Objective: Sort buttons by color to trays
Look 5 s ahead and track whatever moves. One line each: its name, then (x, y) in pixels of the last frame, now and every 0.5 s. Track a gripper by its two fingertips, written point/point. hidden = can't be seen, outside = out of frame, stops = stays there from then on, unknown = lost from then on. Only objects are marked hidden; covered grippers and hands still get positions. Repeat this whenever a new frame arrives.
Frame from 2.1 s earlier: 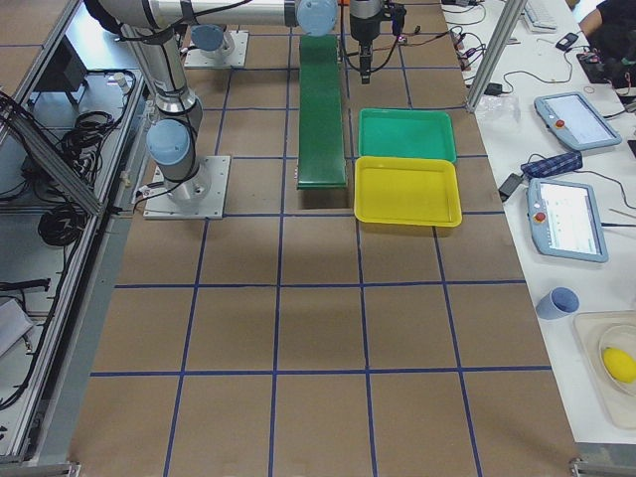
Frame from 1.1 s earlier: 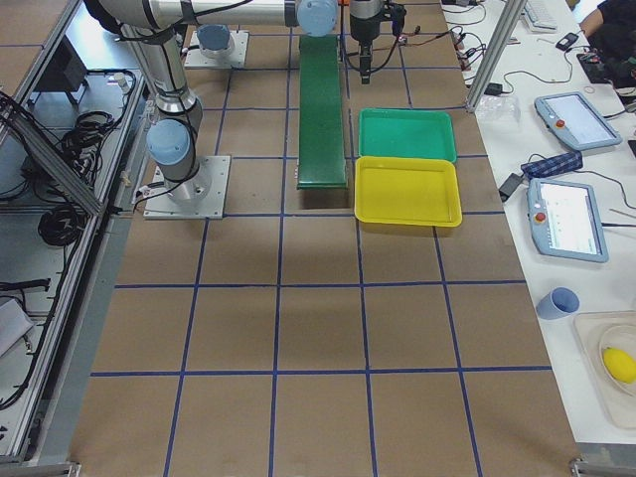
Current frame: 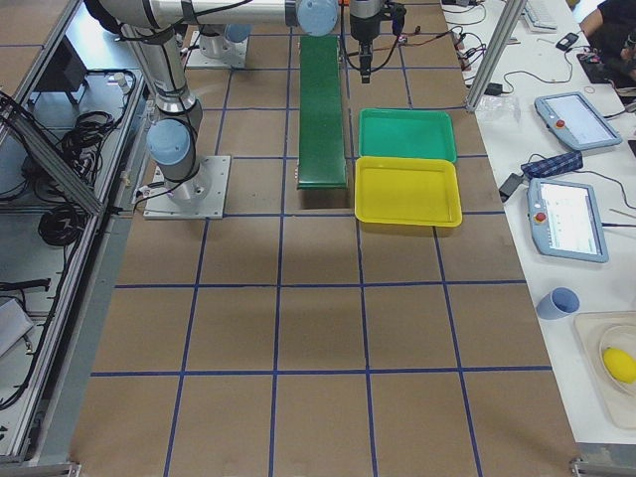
yellow push button with blue base: hidden hidden hidden hidden hidden hidden (317, 41) (318, 43) (318, 46) (318, 50) (318, 54)
robot's left gripper: outside outside/(301, 5) (316, 5)/(304, 11) (316, 10)/(310, 13) (324, 1)/(317, 5) (339, 12)/(330, 14) (322, 42)/(313, 44) (324, 44)/(314, 44) (323, 47)/(313, 47) (324, 52)/(311, 52) (335, 35)/(313, 38)

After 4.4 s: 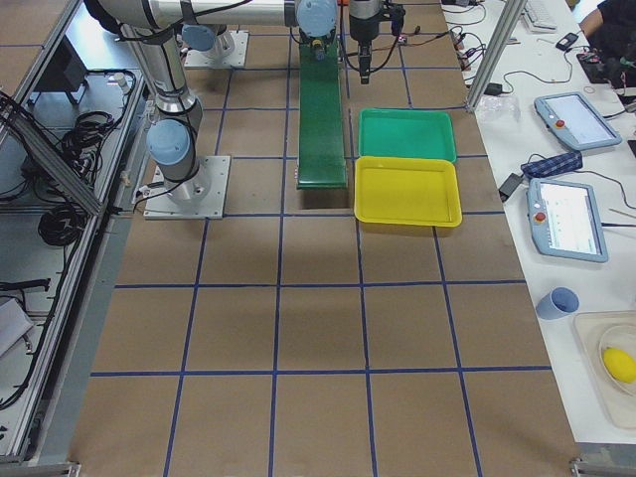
yellow push button with blue base: (318, 50) (318, 53) (318, 57) (318, 60) (318, 64) (318, 68) (318, 71) (318, 75) (319, 79) (319, 83) (319, 87)
robot's left gripper: (323, 52)/(312, 52) (334, 38)/(312, 41) (343, 6)/(323, 12) outside outside/(322, 3) (344, 6)/(327, 10) (340, 14)/(323, 17) (337, 18)/(319, 21) (337, 20)/(321, 24) (336, 10)/(328, 13) (332, 1)/(323, 3)
robot's right gripper: (366, 62)/(365, 82) (365, 62)/(365, 82) (365, 61)/(365, 82) (365, 61)/(365, 82) (366, 62)/(366, 82) (366, 63)/(366, 83) (366, 61)/(366, 82) (362, 53)/(362, 74) (349, 48)/(357, 70) (336, 66)/(355, 82) (328, 81)/(353, 93)

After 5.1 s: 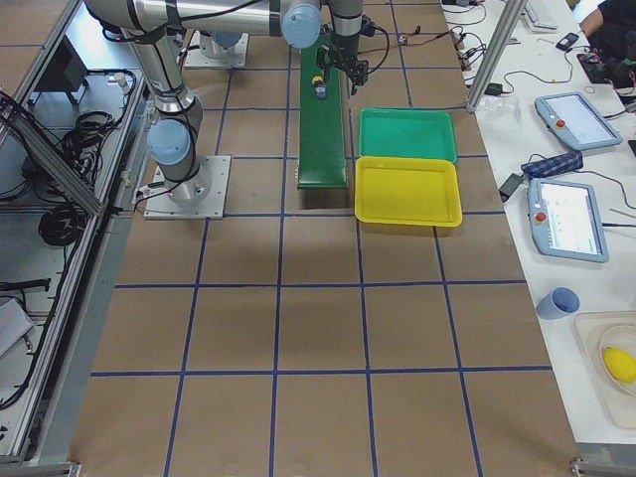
yellow push button with blue base: (319, 87) (319, 92) (319, 96) (319, 100) (320, 103) (320, 107) (320, 112) (321, 116) (321, 121) (320, 125) (320, 129)
robot's left gripper: (331, 3)/(322, 5) (323, 32)/(313, 34) (324, 47)/(314, 49) (325, 45)/(316, 47) (332, 37)/(312, 43) outside/(310, 3) outside (328, 5)/(309, 7) (325, 19)/(307, 21) (324, 21)/(307, 24) (320, 23)/(314, 24)
robot's right gripper: (327, 83)/(352, 93) (325, 87)/(352, 95) (323, 90)/(351, 98) (320, 96)/(349, 102) (319, 112)/(347, 114) (318, 126)/(345, 123) (317, 122)/(343, 123) (320, 121)/(346, 122) (315, 123)/(340, 123) (311, 125)/(336, 125) (310, 129)/(335, 128)

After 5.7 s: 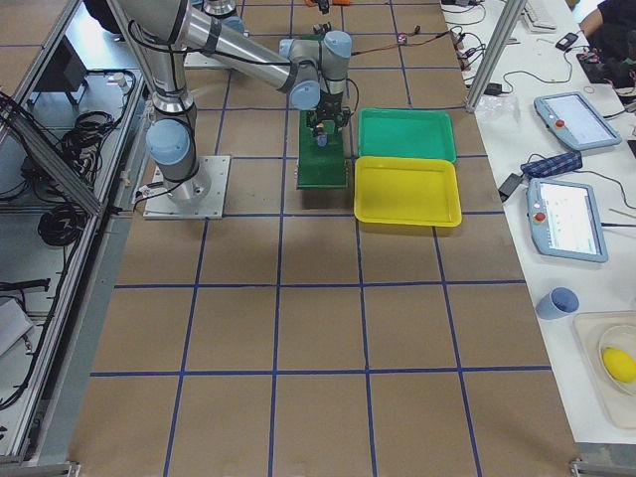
yellow push button with blue base: (321, 136) (323, 139) (335, 144) (369, 152) (381, 167) (383, 184) (385, 193) stops
robot's left gripper: (326, 10)/(319, 12) (328, 27)/(321, 28) (320, 45)/(312, 46) (326, 43)/(308, 46) (338, 8)/(318, 14) (333, 1)/(320, 10) (322, 7)/(321, 18) (312, 16)/(318, 26) (313, 22)/(319, 33) (318, 26)/(321, 32) (320, 19)/(322, 24)
robot's right gripper: (314, 136)/(334, 136) (314, 145)/(327, 145) (327, 144)/(338, 144) (363, 151)/(376, 151) (381, 180)/(397, 182) (373, 166)/(401, 169) (350, 131)/(378, 133) (327, 119)/(354, 120) (318, 115)/(345, 116) (315, 107)/(341, 106) (314, 112)/(339, 111)

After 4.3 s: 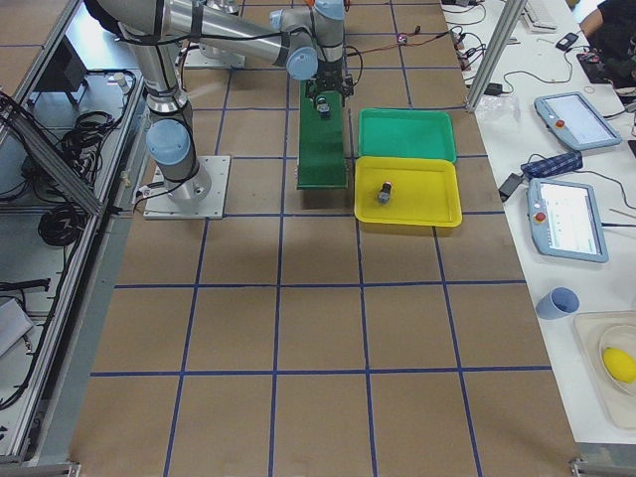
green push button: (323, 107) (323, 111) (324, 115) (324, 119) (332, 119) (340, 119) (379, 119) (385, 125) (387, 132) (390, 137) (390, 137)
yellow push button with black body: hidden hidden hidden hidden hidden hidden (319, 90) (319, 94) (319, 98) (319, 102) (319, 106)
robot's left gripper: (316, 25)/(320, 34) (320, 24)/(322, 28) (319, 14)/(323, 18) (321, 29)/(327, 33) (319, 45)/(327, 48) (317, 50)/(325, 52) (311, 50)/(324, 54) (312, 24)/(328, 31) outside/(315, 2) outside outside
robot's right gripper: (316, 107)/(342, 106) (314, 110)/(339, 109) (314, 116)/(339, 116) (313, 121)/(336, 121) (314, 127)/(331, 127) (333, 125)/(345, 125) (374, 124)/(386, 123) (383, 126)/(397, 124) (371, 112)/(394, 110) (337, 106)/(363, 104) (312, 113)/(337, 113)

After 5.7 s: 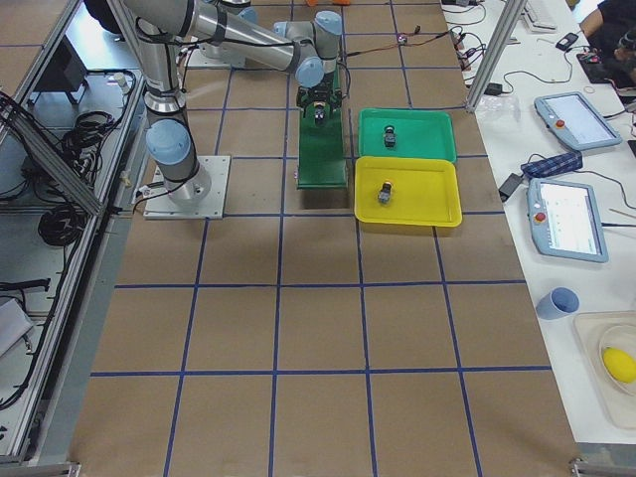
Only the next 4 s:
yellow push button with black body: (319, 112) (330, 113) (341, 114) (355, 127) (371, 153) (387, 179) stops
robot's left gripper: outside outside outside/(298, 2) outside outside (330, 10)/(319, 11) (323, 30)/(312, 31) (321, 38)/(310, 39) (322, 39)/(310, 41)
robot's right gripper: (305, 117)/(329, 117) (307, 121)/(326, 121) (320, 123)/(329, 123) (368, 128)/(378, 127) (386, 151)/(401, 152) (364, 129)/(392, 132) (324, 116)/(352, 115) (312, 121)/(339, 120) (311, 120)/(337, 121)

